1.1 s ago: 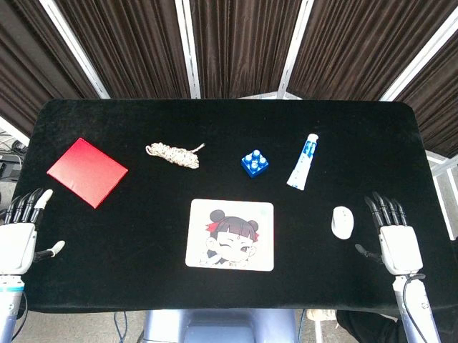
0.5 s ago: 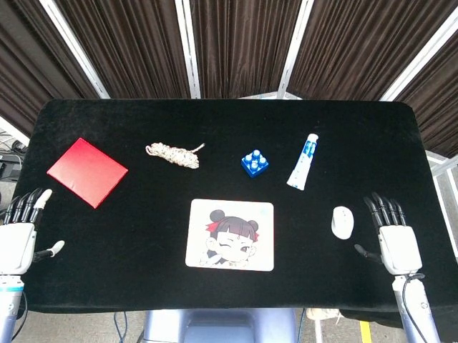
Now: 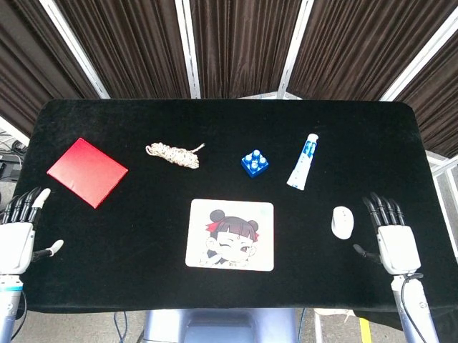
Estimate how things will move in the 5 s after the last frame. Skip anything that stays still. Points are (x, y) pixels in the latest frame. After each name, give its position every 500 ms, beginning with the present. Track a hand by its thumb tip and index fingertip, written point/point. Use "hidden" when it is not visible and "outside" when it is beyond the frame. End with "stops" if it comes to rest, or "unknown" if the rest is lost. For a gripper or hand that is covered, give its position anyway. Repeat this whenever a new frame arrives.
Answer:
white computer mouse: (342, 222) (342, 222) (342, 222) (342, 222) (342, 222) (337, 219) (331, 217) (329, 215) stops
right robot hand: (354, 246)/(364, 198) (350, 247)/(357, 200) (353, 240)/(358, 195) (354, 237)/(359, 194) (354, 233)/(358, 191) (345, 229)/(348, 189) (334, 228)/(336, 186) (327, 227)/(328, 188) (323, 227)/(323, 197) (321, 227)/(321, 200) (318, 226)/(317, 202)

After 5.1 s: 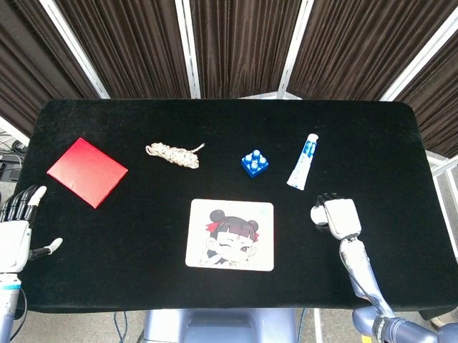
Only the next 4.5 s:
white computer mouse: (325, 214) (303, 212) (265, 219) (245, 226) (241, 233) stops
left robot hand: (62, 239)/(45, 187) (60, 239)/(44, 187) (55, 236)/(35, 184) (49, 233)/(25, 180) (47, 232)/(24, 180) (47, 232)/(24, 180) (49, 233)/(26, 180) (51, 234)/(28, 181) (54, 236)/(34, 183) (59, 238)/(40, 185)
right robot hand: (317, 226)/(316, 202) (296, 226)/(294, 203) (261, 233)/(253, 212) (243, 241)/(233, 221) (237, 249)/(223, 230) (237, 251)/(223, 234) (239, 250)/(227, 232) (258, 244)/(246, 220) (300, 237)/(291, 202) (324, 235)/(324, 197)

